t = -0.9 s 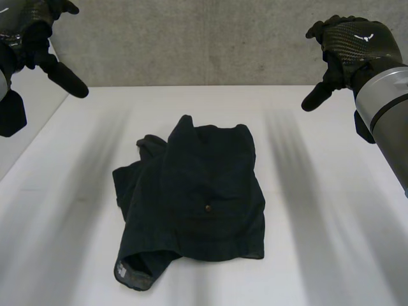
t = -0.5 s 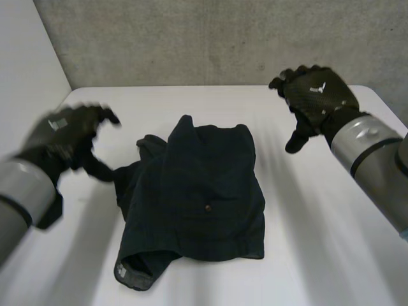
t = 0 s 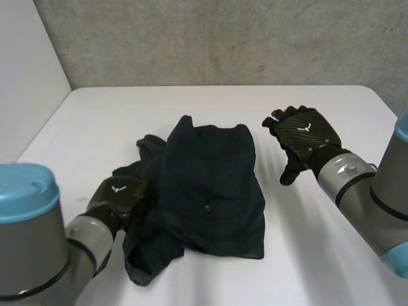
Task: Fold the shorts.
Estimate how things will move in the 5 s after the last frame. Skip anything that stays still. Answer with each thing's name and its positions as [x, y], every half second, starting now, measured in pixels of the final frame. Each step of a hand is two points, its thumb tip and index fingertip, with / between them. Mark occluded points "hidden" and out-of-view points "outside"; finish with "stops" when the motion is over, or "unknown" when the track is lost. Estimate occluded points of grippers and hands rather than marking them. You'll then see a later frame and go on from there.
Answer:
dark green shorts: [192, 196] [170, 136] [186, 162] [203, 188] [210, 198] [208, 198] [199, 187] [188, 135] [181, 111] [195, 193] [199, 202]
left robot hand: [150, 217]/[152, 192] [130, 69]/[137, 48] [183, 72]/[200, 30] [236, 76]/[262, 11] [195, 81]/[218, 20] [129, 157]/[151, 111] [144, 171]/[156, 154] outside outside [141, 89]/[147, 74] [137, 179]/[150, 140]
right robot hand: [284, 182]/[264, 124] [291, 177]/[268, 119] [299, 171]/[279, 113] [308, 164]/[290, 106] [309, 167]/[293, 109] [245, 219]/[233, 168] [229, 225]/[221, 205] outside outside [278, 122]/[266, 106] [285, 179]/[271, 160]

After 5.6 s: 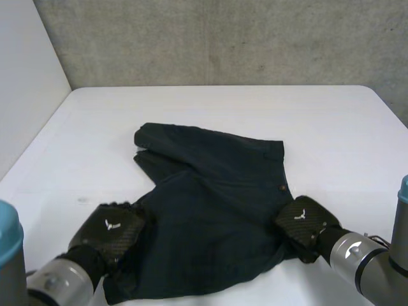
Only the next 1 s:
left robot hand: [132, 286]/[152, 220] [137, 293]/[152, 252] [142, 298]/[157, 264]
right robot hand: [295, 248]/[276, 224] [298, 217]/[282, 189] [303, 214]/[289, 185]

